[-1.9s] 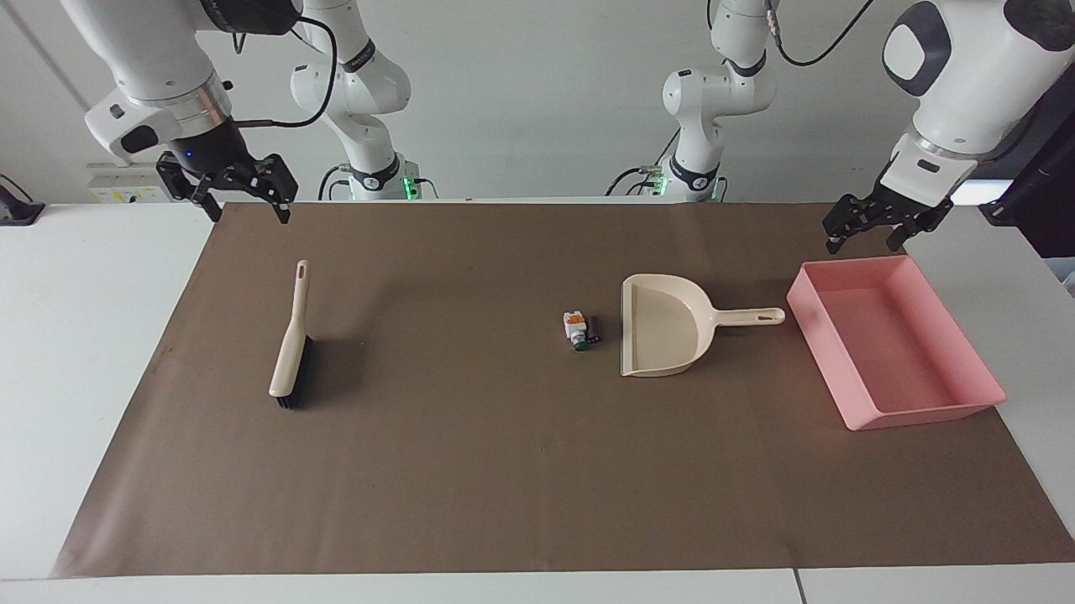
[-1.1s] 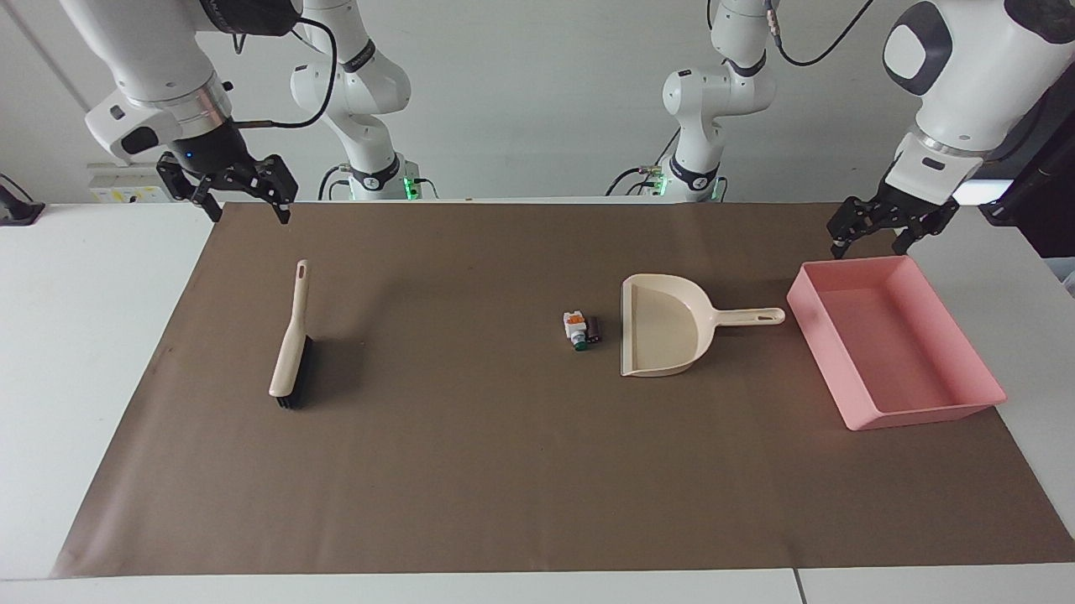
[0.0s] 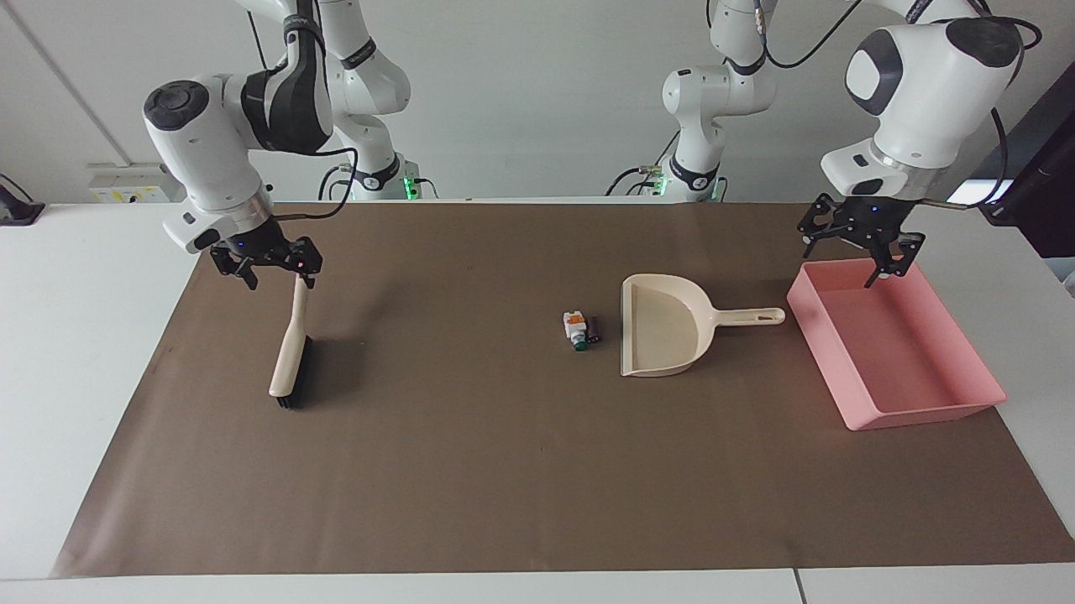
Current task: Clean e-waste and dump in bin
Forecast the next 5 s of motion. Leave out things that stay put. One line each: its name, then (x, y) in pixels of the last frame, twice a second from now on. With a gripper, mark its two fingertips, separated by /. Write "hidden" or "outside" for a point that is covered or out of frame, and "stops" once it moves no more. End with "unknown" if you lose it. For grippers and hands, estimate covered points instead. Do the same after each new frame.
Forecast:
beige hand brush: (292, 346) (292, 346) (292, 346) (292, 346) (298, 344) (323, 342) (384, 333) (461, 311) (515, 305) (561, 313) (604, 308)
white and green push-button switch: (576, 331) (576, 331) (576, 331) (576, 331) (576, 331) (576, 331) (576, 331) (576, 331) (576, 331) (586, 329) (623, 324)
small black electronic component: (593, 329) (593, 329) (593, 329) (593, 329) (593, 329) (593, 329) (593, 329) (593, 329) (593, 329) (603, 328) (641, 324)
robot's left gripper: (807, 255)/(863, 283) (763, 261)/(792, 299) (751, 275)/(764, 312) (734, 290)/(742, 327) (730, 294)/(738, 329) (731, 306)/(736, 326) (736, 311)/(739, 324) (745, 304)/(748, 317) (732, 306)/(737, 319) (723, 309)/(728, 323) (719, 308)/(723, 321)
robot's right gripper: (256, 289)/(309, 288) (271, 305)/(317, 303) (274, 306)/(319, 304) (283, 307)/(317, 305) (298, 308)/(310, 307) (312, 304)/(324, 303) (380, 293)/(393, 292) (464, 268)/(476, 267) (502, 265)/(513, 263) (546, 273)/(557, 272) (585, 273)/(596, 271)

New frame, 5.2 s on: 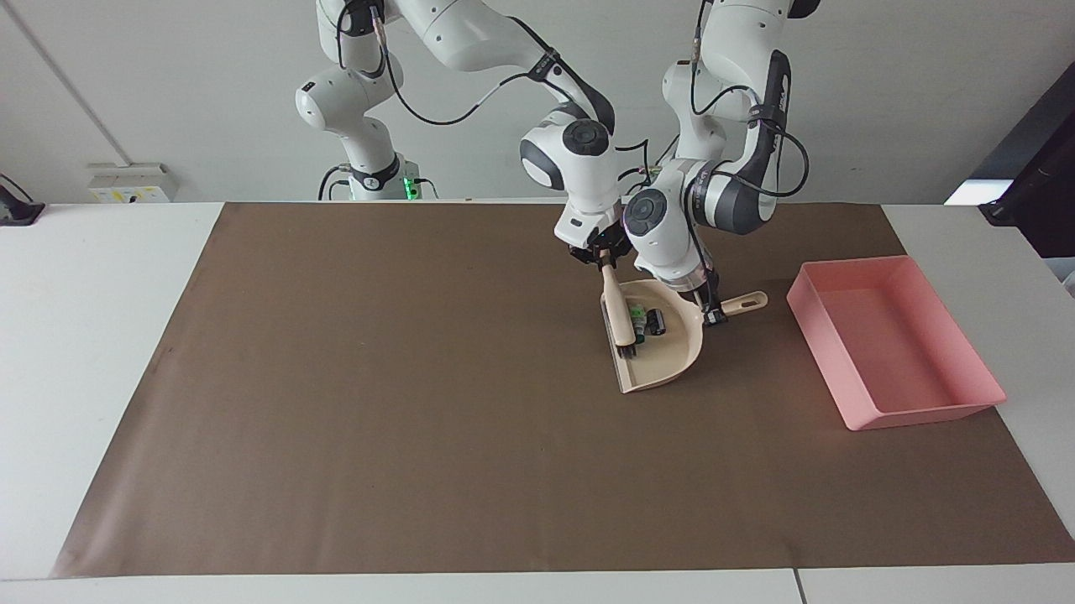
beige hand brush: (616, 305) (633, 299) (533, 294) (397, 311) (291, 339) (285, 341) stops
beige dustpan: (662, 332) (661, 334) (691, 328) (763, 315) (870, 306) (922, 308) (942, 312) (939, 315) (960, 304) (895, 297) (762, 305)
white and green push-button switch: (637, 322) (656, 326) (682, 319) (751, 304) (855, 294) (909, 295) (929, 299) hidden hidden hidden hidden
small black electronic component: (655, 322) (672, 327) (702, 322) (776, 308) (881, 296) (938, 298) (931, 306) (839, 323) (833, 321) hidden (833, 320)
robot's left gripper: (717, 308)/(722, 321) (717, 318)/(721, 330) (741, 317)/(744, 331) (818, 299)/(824, 312) (932, 279)/(944, 291) (999, 279)/(1010, 292) (1032, 280)/(1041, 294) (1024, 275)/(1033, 290) (1049, 254)/(1060, 269) (986, 257)/(996, 271) (829, 289)/(832, 303)
robot's right gripper: (601, 269)/(612, 267) (618, 262)/(630, 259) (538, 234)/(551, 232) (379, 264)/(393, 265) (292, 291)/(305, 291) (293, 301)/(305, 301) (284, 298)/(296, 298) (284, 299)/(296, 299) (285, 300)/(297, 300) (286, 300)/(299, 299) (268, 305)/(315, 303)

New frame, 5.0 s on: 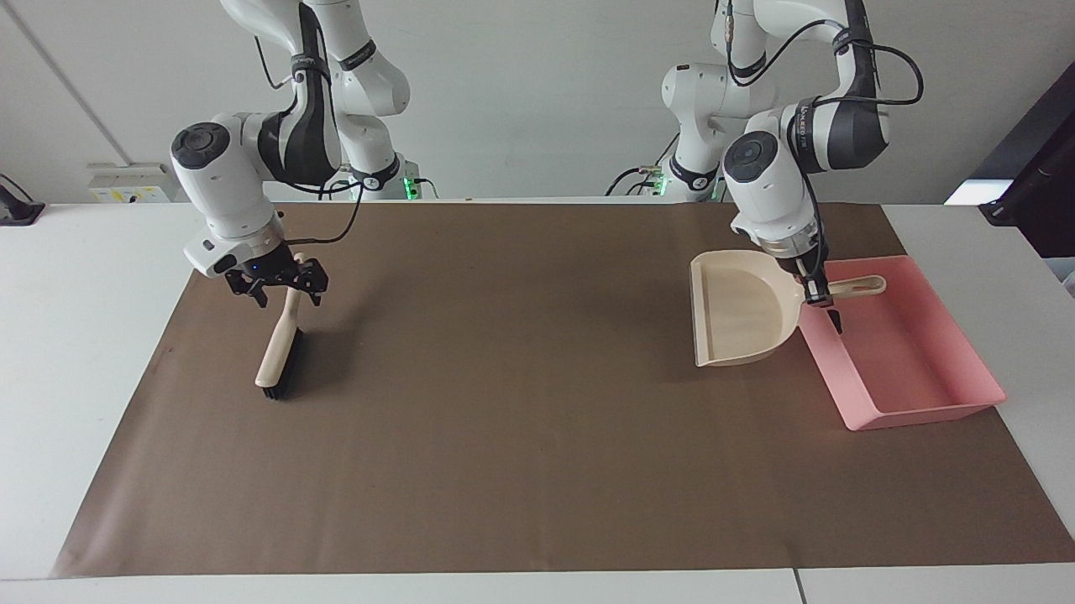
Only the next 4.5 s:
beige dustpan: (758, 305) (699, 313) (681, 322) stops
robot's left gripper: (825, 289)/(828, 303) (754, 297)/(757, 311) (740, 312)/(742, 325) (745, 308)/(749, 330) (772, 272)/(797, 306) (785, 271)/(834, 287) (797, 288)/(852, 287) (837, 259)/(896, 256) (828, 244)/(885, 242) (829, 242)/(886, 239)
robot's right gripper: (267, 305)/(315, 303) (220, 274)/(277, 278) (176, 203)/(236, 214) (188, 218)/(247, 229) (189, 217)/(248, 226) (198, 216)/(259, 224) (206, 215)/(267, 221) stops

